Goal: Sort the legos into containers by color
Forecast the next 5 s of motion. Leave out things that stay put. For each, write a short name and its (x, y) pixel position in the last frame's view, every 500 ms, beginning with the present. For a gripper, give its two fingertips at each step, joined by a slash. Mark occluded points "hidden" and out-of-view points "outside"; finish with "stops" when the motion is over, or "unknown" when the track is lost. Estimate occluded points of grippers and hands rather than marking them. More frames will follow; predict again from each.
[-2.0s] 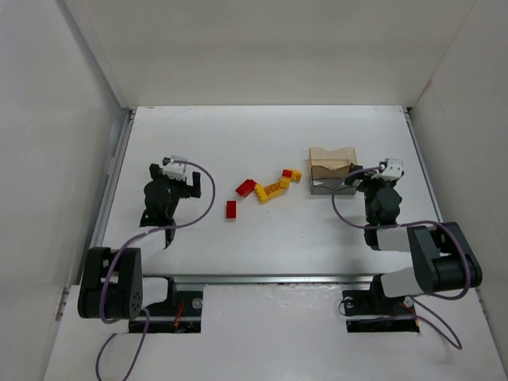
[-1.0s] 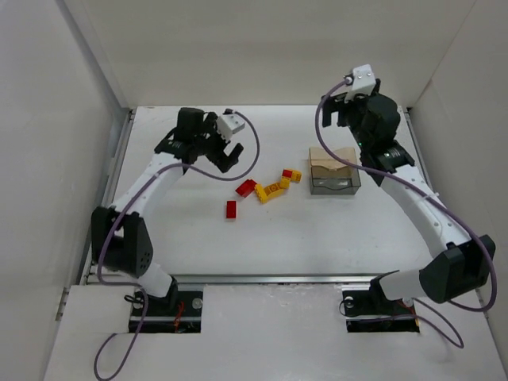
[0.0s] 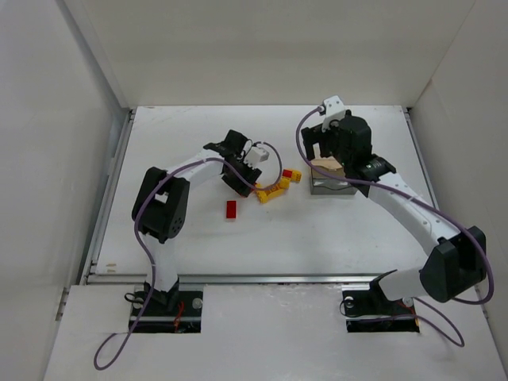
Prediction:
long red lego brick: (245, 188) (245, 183) (253, 133) (266, 119) (275, 121) (277, 128) (278, 129) (282, 128) (305, 138) (329, 148) (333, 161)
small red lego brick: (250, 186) (249, 180) (248, 131) (258, 117) (265, 117) (268, 124) (269, 125) (267, 122) (254, 119) (242, 116) (244, 120)
robot's left gripper: (238, 188)/(247, 195) (239, 187)/(245, 192) (236, 129)/(241, 133) (257, 118)/(259, 124) (265, 124)/(266, 130) (269, 130)/(269, 136) (269, 131)/(269, 138) (266, 124)/(267, 129) (253, 114)/(256, 119) (237, 121)/(243, 125) (238, 125)/(245, 129)
robot's right gripper: (304, 141)/(331, 130) (303, 144)/(329, 133) (289, 132)/(311, 117) (272, 126)/(283, 109) (273, 126)/(278, 111) (279, 121)/(280, 108) (280, 123)/(278, 117) (282, 123)/(281, 118) (296, 121)/(300, 119) (328, 137)/(337, 139) (327, 147)/(342, 151)

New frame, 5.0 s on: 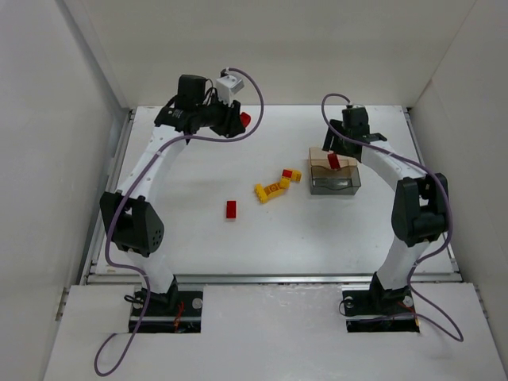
small red lego brick: (245, 120) (264, 125) (312, 139) (327, 138) (320, 159) (321, 164) stops
long red lego brick: (231, 210) (231, 210) (231, 210) (231, 210) (231, 210) (231, 210) (231, 210) (231, 210) (230, 210) (227, 212) (221, 219)
robot's left gripper: (239, 125)/(245, 129) (258, 130)/(264, 135) (307, 141)/(311, 146) (322, 139)/(326, 145) (319, 143)/(326, 153) (319, 135)/(328, 146) (226, 153)/(245, 166) (217, 197)/(236, 208) (226, 199)/(237, 205) (227, 204)/(236, 208) (221, 205)/(235, 212)
robot's right gripper: (326, 147)/(343, 151) (331, 133)/(352, 139) (367, 122)/(389, 132) (364, 134)/(386, 143) (365, 135)/(388, 143) (362, 136)/(385, 142) (335, 136)/(359, 140) (324, 143)/(348, 146) (326, 142)/(351, 146) stops

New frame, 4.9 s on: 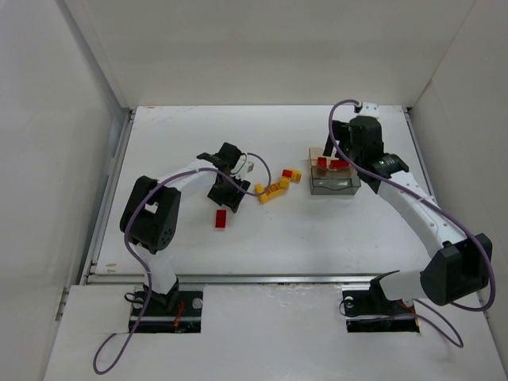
long red lego brick: (221, 219) (221, 219) (217, 218) (244, 140) (268, 111) (270, 111) (285, 117) (322, 131) hidden (332, 161) (334, 160)
robot's left gripper: (223, 205)/(235, 211) (212, 210)/(230, 217) (218, 213)/(226, 216) (239, 110)/(247, 111) (265, 101)/(273, 100) (269, 103)/(276, 102) (263, 105)/(282, 103) (232, 109)/(257, 118) (217, 104)/(243, 120) (225, 112)/(247, 131) (260, 160)/(270, 185)
robot's right gripper: (328, 143)/(353, 147) (328, 144)/(353, 147) (329, 144)/(354, 147) (305, 139)/(329, 134) (266, 119)/(287, 113) (264, 116)/(277, 114) (271, 114)/(276, 113) (324, 139)/(330, 136) (336, 151)/(339, 145) (333, 164)/(341, 143) (333, 145)/(352, 124)

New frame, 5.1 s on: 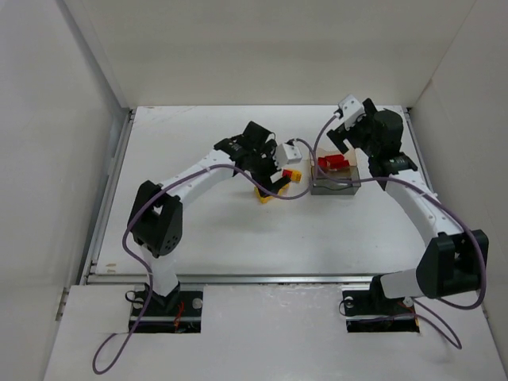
rounded yellow printed lego: (273, 190) (273, 190) (273, 190) (272, 183) (273, 155) (278, 146) (283, 146) (286, 141) (312, 137) (341, 165) (342, 177)
long yellow lego brick: (260, 193) (260, 193) (260, 193) (258, 195) (252, 198) stops
robot's left gripper: (268, 169)/(276, 193) (268, 185)/(277, 206) (273, 190)/(276, 196) (266, 186)/(270, 192) (264, 154)/(268, 161) (279, 142)/(278, 151) (286, 147)/(284, 156) (284, 143)/(283, 153) (254, 135)/(267, 159) (215, 108)/(238, 125) (230, 151)/(243, 175)
robot's right gripper: (335, 133)/(358, 113) (334, 134)/(360, 118) (336, 137)/(362, 121) (337, 136)/(364, 121) (323, 127)/(348, 110) (294, 155)/(299, 126) (281, 151)/(283, 134) (281, 147)/(283, 136) (312, 136)/(319, 130) (338, 163)/(347, 162) (333, 171)/(351, 170)

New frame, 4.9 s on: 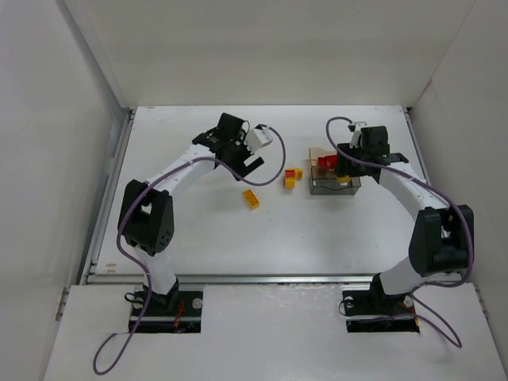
long yellow lego brick: (251, 198) (251, 198) hidden hidden hidden hidden hidden (291, 141) (295, 141) (312, 150) (331, 171)
robot's left gripper: (230, 150)/(245, 173) (246, 172)/(252, 198) (254, 188)/(242, 210) (254, 196)/(247, 205) (254, 196)/(249, 202) (261, 162)/(262, 171) (281, 138)/(284, 147) (287, 138)/(290, 146) (284, 138)/(288, 146) (272, 130)/(289, 154) (268, 131)/(288, 150)
robot's right gripper: (335, 171)/(349, 170) (332, 167)/(352, 165) (330, 157)/(351, 156) (332, 156)/(353, 153) (331, 156)/(352, 153) (327, 152)/(347, 150) (298, 131)/(313, 131) (287, 135)/(300, 137) (287, 136)/(292, 136) (326, 136)/(333, 137) (332, 166)/(339, 168)

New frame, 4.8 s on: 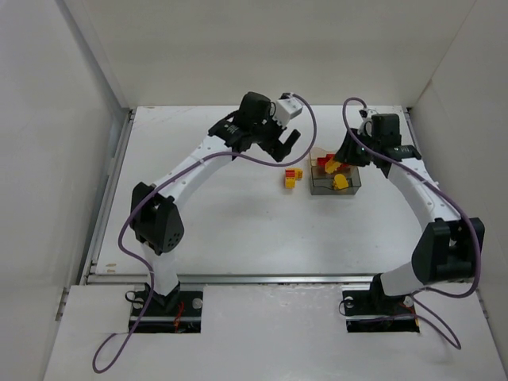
long yellow lego brick: (333, 165) (329, 180) (329, 181) (329, 182) (329, 182) (329, 182) (329, 182) (329, 182) (329, 182) (329, 182) (323, 181)
red and yellow lego stack: (290, 179) (290, 179) (290, 179) (290, 179) (286, 178) (276, 174) (278, 148) (282, 142) (283, 143) (280, 145) (278, 148)
small yellow lego brick: (298, 174) (298, 174) (298, 174) (298, 174) hidden (283, 171) (287, 146) (291, 138) (293, 139) (314, 140) (326, 160)
robot's left gripper: (270, 131)/(289, 151) (267, 138)/(286, 159) (276, 156)/(295, 174) (277, 159)/(302, 169) (275, 170)/(293, 179) (280, 173)/(287, 176) (269, 143)/(275, 148) (278, 137)/(283, 143) (280, 139)/(285, 144) (279, 140)/(284, 146) (272, 145)/(278, 151)
robot's right gripper: (334, 157)/(341, 159) (325, 169)/(338, 172) (325, 166)/(339, 169) (329, 157)/(343, 159) (329, 160)/(344, 162) (329, 159)/(343, 160) (320, 139)/(335, 132) (284, 151)/(301, 136) (291, 144)/(296, 140) (306, 136)/(313, 134) (320, 159)/(327, 159)

